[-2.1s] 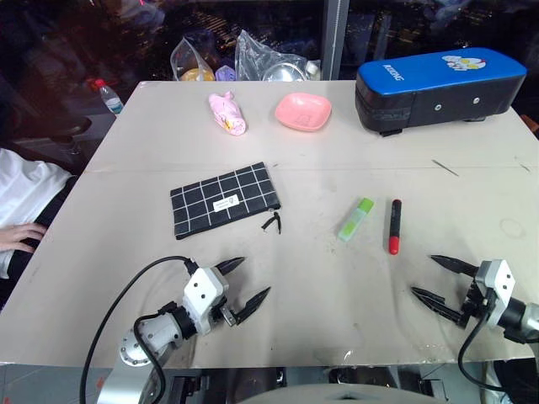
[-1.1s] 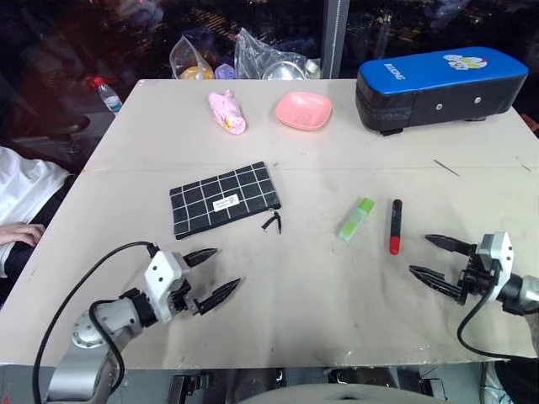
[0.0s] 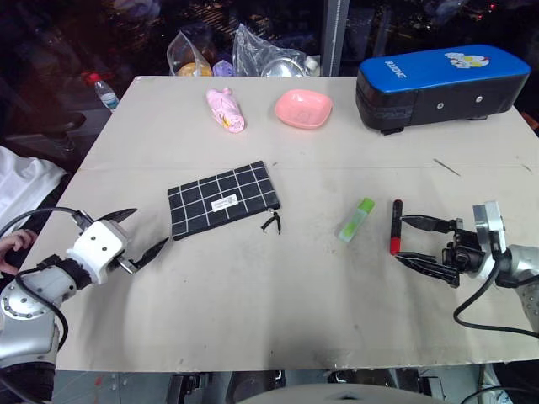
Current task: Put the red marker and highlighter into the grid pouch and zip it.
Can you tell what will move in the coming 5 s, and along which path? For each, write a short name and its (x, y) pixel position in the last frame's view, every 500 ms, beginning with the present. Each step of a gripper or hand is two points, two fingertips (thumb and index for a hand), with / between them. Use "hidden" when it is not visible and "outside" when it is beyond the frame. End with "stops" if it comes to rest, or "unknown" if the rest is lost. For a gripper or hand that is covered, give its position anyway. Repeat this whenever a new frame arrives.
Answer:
black grid pouch: (225, 200) (227, 199) (238, 193) (256, 185) (276, 178) (305, 179) (299, 184) (300, 185) (301, 184) (305, 181) (308, 179)
left gripper: (138, 210)/(169, 237) (151, 199)/(175, 233) (186, 185)/(201, 217) (224, 197)/(225, 205) (241, 186)/(242, 192) (272, 192)/(273, 196) (268, 204)/(270, 208) (271, 207)/(273, 212) (272, 205)/(275, 209) (275, 200)/(278, 205) (279, 198)/(282, 202)
right gripper: (400, 218)/(393, 254) (400, 210)/(394, 247) (405, 203)/(395, 240) (404, 203)/(393, 240) (390, 193)/(372, 226) (352, 178)/(328, 196) (343, 183)/(340, 186) (342, 186)/(340, 189) (323, 192)/(320, 197) (295, 198)/(293, 203) (297, 197)/(291, 209)
human hand: (18, 272)/(24, 247) (13, 262)/(24, 256) (16, 256)/(31, 256) (14, 256)/(32, 253) (7, 256)/(13, 263) (3, 257)/(11, 260) (2, 253)/(16, 252) outside outside outside outside

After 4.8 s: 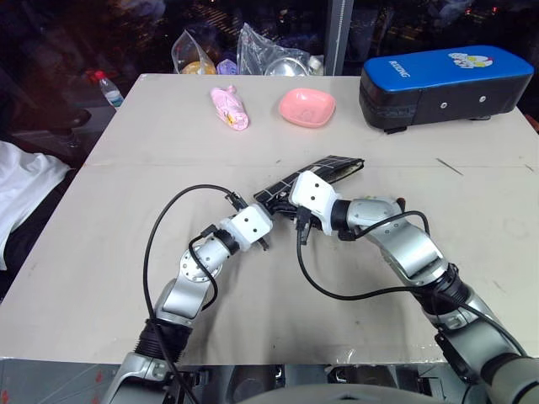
black grid pouch: (308, 179) (308, 179) (308, 179) (307, 183) (305, 181) (304, 179) (305, 179) (309, 177) (313, 171) (317, 168) (321, 165)
red and black marker: (398, 226) (398, 226) (398, 226) (398, 226) (398, 226) (402, 223) (426, 213) (378, 193) (327, 183) (323, 176) (329, 169)
left gripper: (279, 198)/(281, 202) (280, 198)/(282, 202) (280, 198)/(282, 202) (280, 199)/(283, 203) (279, 197)/(281, 201) (278, 195)/(280, 199) (280, 195)/(282, 199) (282, 193)/(285, 197) (287, 193)/(290, 197) (287, 187)/(290, 190) (287, 178)/(290, 181)
right gripper: (275, 202)/(272, 206) (332, 189)/(320, 212) (340, 178)/(338, 181) (299, 193)/(296, 199) (335, 162)/(323, 202) (413, 197)/(384, 217) (430, 217)/(420, 223) (393, 195)/(388, 204) (341, 176)/(338, 187) (348, 182)/(335, 195) (369, 192)/(345, 209)

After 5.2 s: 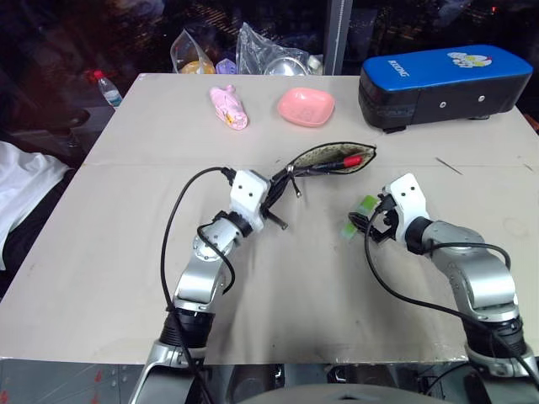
black grid pouch: (323, 164) (316, 142) (320, 143) (321, 144) (330, 151) (340, 162) (340, 165) (343, 170) (346, 176) (346, 180) (347, 181)
red and black marker: (332, 166) (327, 141) (331, 142) (332, 142) (339, 151) (347, 166) hidden hidden hidden hidden hidden
green highlighter: (358, 217) (355, 216) (349, 212) (364, 178) (379, 141) (352, 158) (343, 167) (347, 175) stops
left gripper: (286, 175)/(290, 178) (282, 158)/(286, 160) (285, 158)/(289, 161) (288, 161)/(291, 163) (295, 167)/(299, 169) (300, 172)/(304, 175) (304, 176)/(307, 178) (307, 178)/(309, 182) (306, 183)/(309, 186) (308, 191)/(311, 194) (309, 196)/(312, 199)
right gripper: (378, 196)/(349, 215) (361, 206)/(339, 220) (354, 211)/(341, 221) (376, 177)/(367, 189) (393, 133)/(386, 153) (362, 145)/(359, 167) (343, 158)/(341, 176) (343, 170)/(345, 180) (343, 175)/(349, 181) (315, 186)/(317, 193) (302, 191)/(300, 197)

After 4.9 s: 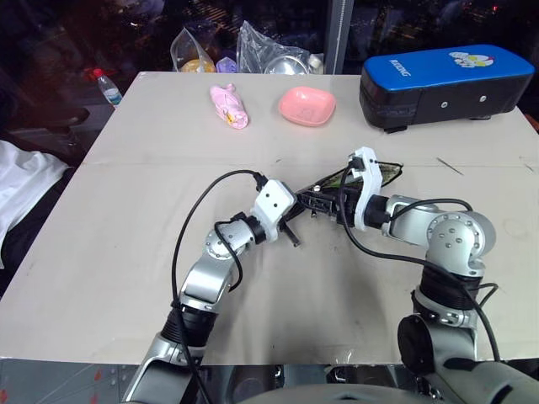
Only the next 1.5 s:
right gripper: (299, 193)/(297, 199) (312, 183)/(310, 189) (325, 172)/(323, 178) (342, 161)/(339, 166)

